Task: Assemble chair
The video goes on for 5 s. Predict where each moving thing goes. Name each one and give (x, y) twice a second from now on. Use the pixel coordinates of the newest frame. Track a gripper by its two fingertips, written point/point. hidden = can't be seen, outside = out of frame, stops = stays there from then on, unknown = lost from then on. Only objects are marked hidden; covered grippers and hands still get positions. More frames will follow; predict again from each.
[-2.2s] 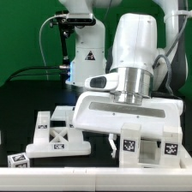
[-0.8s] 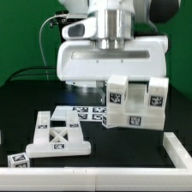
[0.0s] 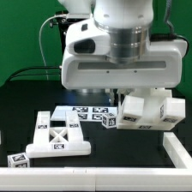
white chair seat with legs: (147, 109) (141, 119) (135, 136) (137, 140) (137, 143) (144, 145) (149, 143) (144, 141) stops
gripper: (117, 104)/(119, 104) (113, 111)/(114, 111) (110, 122)/(111, 122) (111, 126)/(112, 126) (108, 129)/(110, 129) (117, 135)/(119, 135) (122, 139)/(124, 139) (111, 141)/(122, 141) (96, 136)/(131, 138) (72, 117)/(111, 119) (64, 119)/(103, 121)

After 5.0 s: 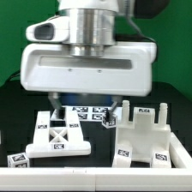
gripper: (64, 119)/(103, 121) (33, 106)/(68, 109) (30, 109)/(58, 114) (36, 112)/(52, 121) (44, 112)/(40, 123) (51, 115)/(36, 125) (53, 115)/(25, 124) (54, 118)/(25, 127) (54, 122)/(27, 131) (51, 125)/(25, 135) (47, 127)/(30, 134)

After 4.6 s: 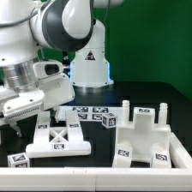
white chair backrest: (59, 135) (60, 131) (65, 122) (69, 111) (82, 86) (90, 72) (93, 67) (93, 64) (105, 65) (128, 70) (134, 80)
gripper: (51, 125)/(25, 135) (45, 128)/(32, 133) (48, 126)/(37, 131) (52, 113)/(42, 119) (57, 101)/(50, 108) (68, 89)/(65, 96) (85, 76)/(91, 82) (89, 75)/(99, 79) (111, 66)/(126, 67) (136, 76)/(152, 77) (146, 83)/(162, 85)

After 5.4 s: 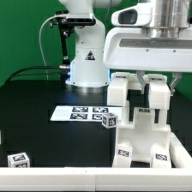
white chair seat with legs: (143, 140) (143, 140) (143, 140) (141, 140) (138, 140) (136, 141) (134, 140) stops
white chair backrest: (139, 88) (140, 89) (143, 95) (143, 101) (140, 108) (138, 116) (136, 116) stops
gripper: (148, 95)/(164, 96) (149, 96)/(165, 97) (156, 101)/(172, 102) (153, 107)/(169, 109) (152, 112)/(168, 113) (150, 112)/(179, 114) (145, 105)/(182, 108) (123, 65)/(161, 65) (122, 66)/(158, 66) (109, 66)/(143, 63) (105, 71)/(136, 67)

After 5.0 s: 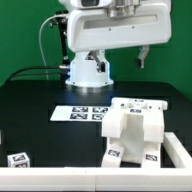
white cube nut with markers: hidden hidden hidden hidden hidden hidden hidden hidden (106, 120) (90, 119) (73, 118)
gripper: (105, 71)/(136, 67) (104, 75)/(134, 72) (98, 85)/(126, 82) (96, 93)/(121, 89) (93, 96)/(117, 93) (97, 104)/(120, 101) (96, 105)/(120, 102) (91, 118)/(114, 116) (97, 120)/(111, 119) (85, 118)/(96, 117) (64, 116)/(75, 116)

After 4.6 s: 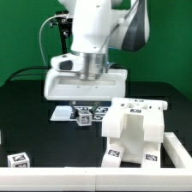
white cube nut with markers: (84, 118) (70, 118) (46, 119) (47, 120) (47, 120) (47, 120) (47, 120) (46, 119) (45, 119) (51, 97) (49, 95)
gripper: (77, 117)/(88, 117) (64, 116)/(75, 116) (41, 117)/(52, 118) (35, 117)/(59, 118) (34, 118)/(60, 118) (37, 121)/(61, 121) (30, 122)/(55, 123) (38, 121)/(52, 121) (40, 121)/(50, 121) (46, 99)/(58, 98) (44, 98)/(56, 97)

